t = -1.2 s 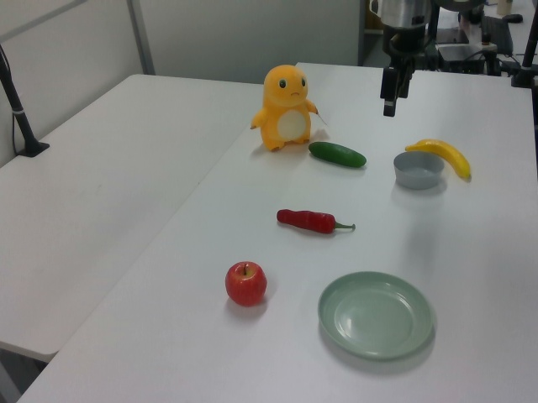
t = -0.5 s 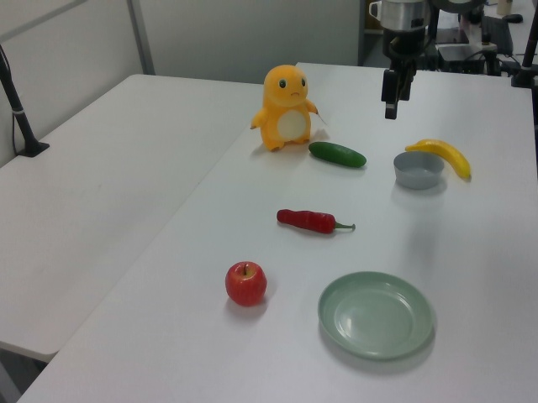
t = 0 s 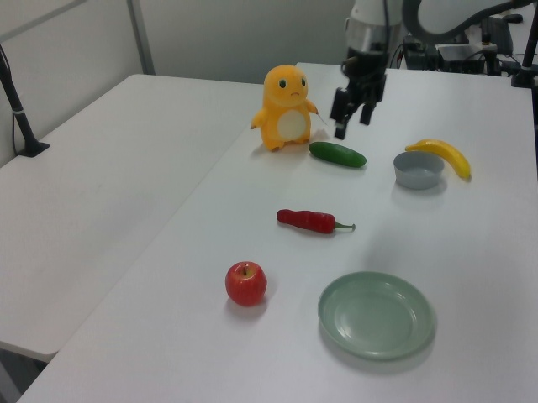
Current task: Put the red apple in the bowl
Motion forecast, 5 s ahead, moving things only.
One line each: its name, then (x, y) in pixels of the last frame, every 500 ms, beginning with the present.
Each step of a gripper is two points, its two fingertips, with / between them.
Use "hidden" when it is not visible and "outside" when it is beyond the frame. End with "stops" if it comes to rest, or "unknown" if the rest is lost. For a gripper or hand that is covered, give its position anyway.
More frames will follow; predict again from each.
red apple: (246, 284) (246, 284) (246, 284) (246, 284) (246, 284) (247, 282) (246, 273) (248, 238) (277, 182) (337, 149) (388, 130)
gripper: (365, 125)/(342, 138) (309, 159)/(281, 168) (270, 199)/(245, 211) (252, 245)/(231, 267) (251, 250)/(233, 275) (254, 260)/(237, 288) (250, 267)/(238, 289) (246, 228)/(232, 246) (282, 171)/(269, 188) (339, 138)/(326, 157) (395, 114)/(390, 133)

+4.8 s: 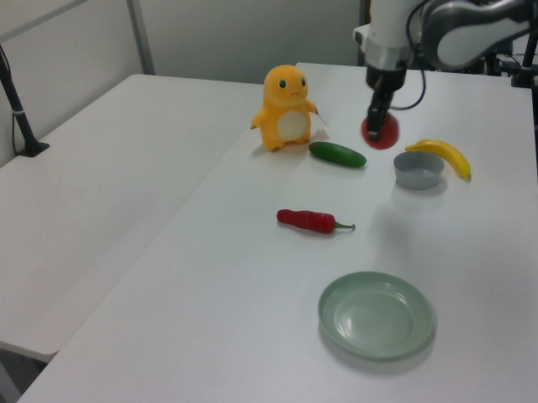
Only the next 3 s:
red apple: (380, 131) (405, 128) (420, 138) (423, 147) (416, 162) (419, 167) (420, 167)
gripper: (384, 121)/(376, 140) (405, 120)/(402, 139) (416, 132)/(419, 148) (418, 141)/(425, 158) (416, 136)/(424, 157) (404, 116)/(395, 134) (401, 85)/(384, 100)

